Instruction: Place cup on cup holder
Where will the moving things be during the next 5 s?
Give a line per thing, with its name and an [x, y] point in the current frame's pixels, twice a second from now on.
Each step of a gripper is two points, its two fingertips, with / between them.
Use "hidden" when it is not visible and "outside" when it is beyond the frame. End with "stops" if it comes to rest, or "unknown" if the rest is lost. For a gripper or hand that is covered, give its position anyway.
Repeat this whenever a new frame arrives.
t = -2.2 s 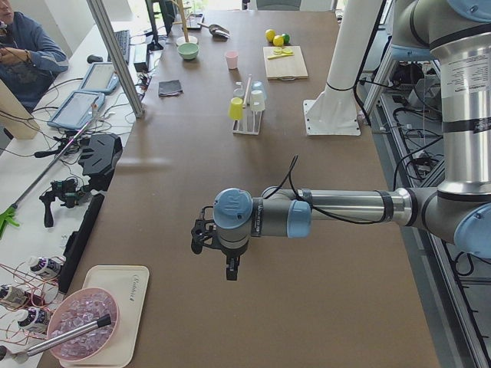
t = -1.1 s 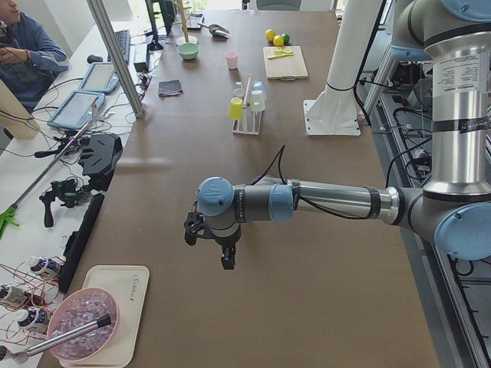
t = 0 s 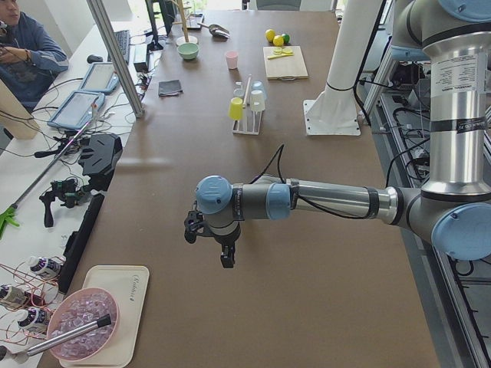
robot's left gripper: [231, 262]/[234, 235] [225, 252]/[230, 227] [220, 236]/[226, 212] [218, 227]/[227, 205] [205, 207]/[216, 186] [202, 198]/[213, 179] [207, 191]/[217, 174] [216, 204]/[226, 187] [219, 202]/[229, 185] [223, 203]/[232, 186] [224, 205]/[234, 188]
robot's right gripper: [244, 10]/[247, 3] [244, 10]/[246, 3] [243, 9]/[246, 3] [241, 9]/[243, 3] [235, 12]/[236, 5] [228, 18]/[228, 12] [223, 27]/[224, 20] [219, 32]/[219, 25] [211, 38]/[212, 30] [206, 48]/[206, 40] [207, 53]/[205, 46]

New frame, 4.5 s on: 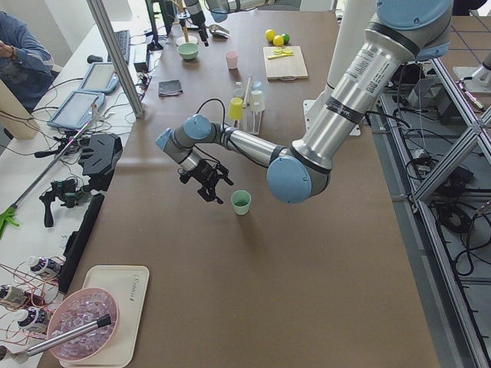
robot's left gripper: [223, 203]/[232, 186] [224, 205]/[234, 188] [225, 206]/[235, 190] [226, 209]/[237, 193] [228, 210]/[239, 194] [233, 209]/[243, 193] [234, 212]/[245, 196] [236, 212]/[246, 197] [238, 212]/[248, 197] stops
robot's right gripper: [207, 47]/[206, 40] [207, 53]/[205, 46] [211, 59]/[209, 51] [218, 63]/[216, 55] [222, 62]/[219, 54] [222, 63]/[220, 56] [223, 66]/[221, 58] [226, 68]/[224, 60] stops

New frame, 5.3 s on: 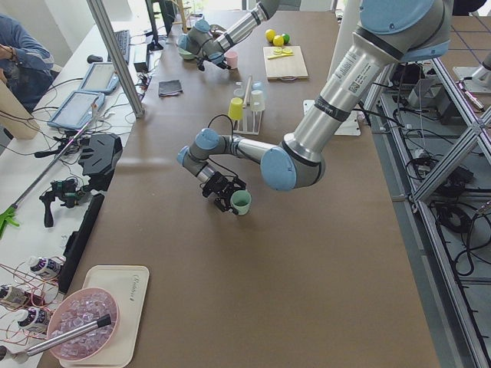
green cup: [241, 202] [241, 202] [241, 202] [241, 202] [242, 202] [242, 202] [237, 188] [230, 172] [225, 155] [225, 142] [226, 129]
pink cup: [232, 60] [232, 60] [232, 60] [232, 60] [229, 58] [225, 55] [219, 52] [212, 49] [206, 47] [205, 53] [205, 58]
robot's left gripper: [239, 214]/[250, 199] [238, 215]/[250, 200] [239, 214]/[251, 199] [239, 214]/[251, 200] [240, 214]/[252, 200] [242, 214]/[251, 203] [240, 209]/[249, 199] [229, 188]/[238, 179] [219, 166]/[228, 158] [217, 146]/[226, 139] [220, 132]/[228, 124]
robot's right gripper: [230, 69]/[226, 61] [230, 69]/[227, 61] [232, 68]/[228, 60] [233, 68]/[229, 61] [233, 67]/[230, 62] [228, 63]/[225, 58] [216, 56]/[213, 50] [208, 51]/[204, 47] [204, 55]/[200, 50] [203, 59]/[199, 54] [204, 64]/[199, 60]

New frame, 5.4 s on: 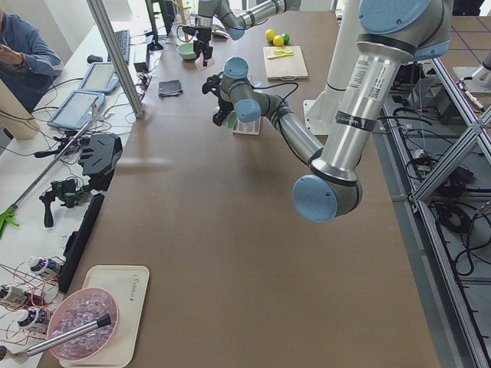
green cup: [226, 118] [229, 105] [232, 91] [237, 80] [246, 77] [252, 83] [256, 87] [254, 88] stops
pink cup: [204, 62] [206, 58] [207, 54] [211, 52] [218, 54] [222, 59] [226, 63] [228, 65] [230, 67] [232, 69] [233, 72]
robot's left gripper: [218, 125]/[227, 116] [211, 119]/[222, 111] [219, 104]/[230, 97] [227, 86]/[238, 80] [240, 83]/[250, 77] [247, 91]/[255, 85] [248, 93]/[255, 87] [247, 95]/[253, 89] [245, 96]/[251, 90] stops
robot's right gripper: [204, 68]/[197, 64] [205, 64]/[197, 62] [208, 57]/[199, 55] [210, 54]/[201, 53] [219, 53]/[209, 54] [225, 57]/[215, 59] [229, 63]/[217, 65] [235, 70]/[224, 71] [237, 70]/[226, 71] [233, 68]/[222, 70] [232, 72]/[221, 73]

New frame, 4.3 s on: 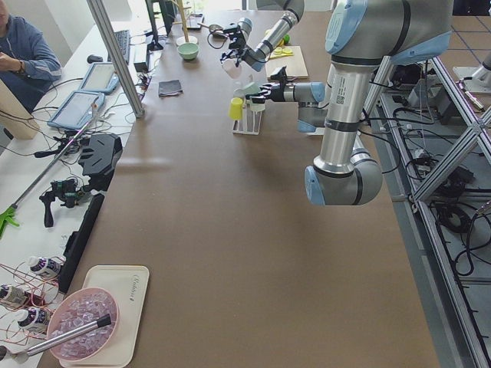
green cup: [252, 90] [252, 90] [252, 91] [252, 94] [253, 105] [254, 111] stops
pink cup: [232, 68] [233, 71] [234, 74] [235, 76] [236, 76] [237, 78] [237, 82] [238, 86] stops
robot's left gripper: [245, 97]/[251, 91] [245, 98]/[251, 92] [245, 99]/[251, 92] [245, 100]/[250, 93] [245, 100]/[250, 94] [245, 103]/[253, 94] [242, 96]/[250, 87] [234, 86]/[246, 77] [214, 98]/[227, 90] [194, 139]/[206, 125] [179, 194]/[185, 173]
robot's right gripper: [234, 67]/[222, 69] [232, 71]/[220, 72] [235, 74]/[223, 76] [237, 76]/[226, 78] [238, 77]/[227, 79] [239, 77]/[227, 78] [240, 77]/[228, 78] [241, 75]/[229, 77] [243, 72]/[227, 74] [228, 62]/[212, 62] [204, 53]/[192, 50]

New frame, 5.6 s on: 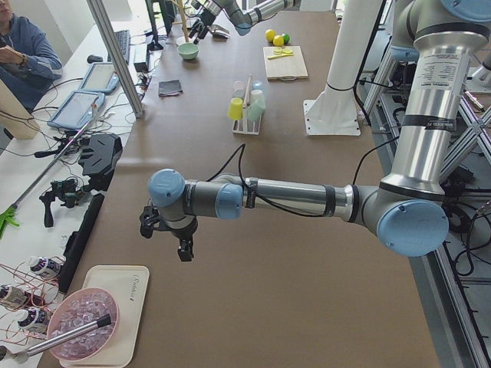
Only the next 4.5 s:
robot's left gripper: [191, 256]/[193, 229] [197, 265]/[197, 237] [196, 265]/[197, 237] [198, 270]/[199, 243] [207, 276]/[207, 248] [210, 277]/[209, 249] [212, 275]/[210, 248] [214, 274]/[212, 246] stops
robot's right gripper: [193, 45]/[189, 39] [208, 43]/[206, 36] [220, 32]/[221, 24] [235, 14]/[238, 5] [243, 7]/outside stops

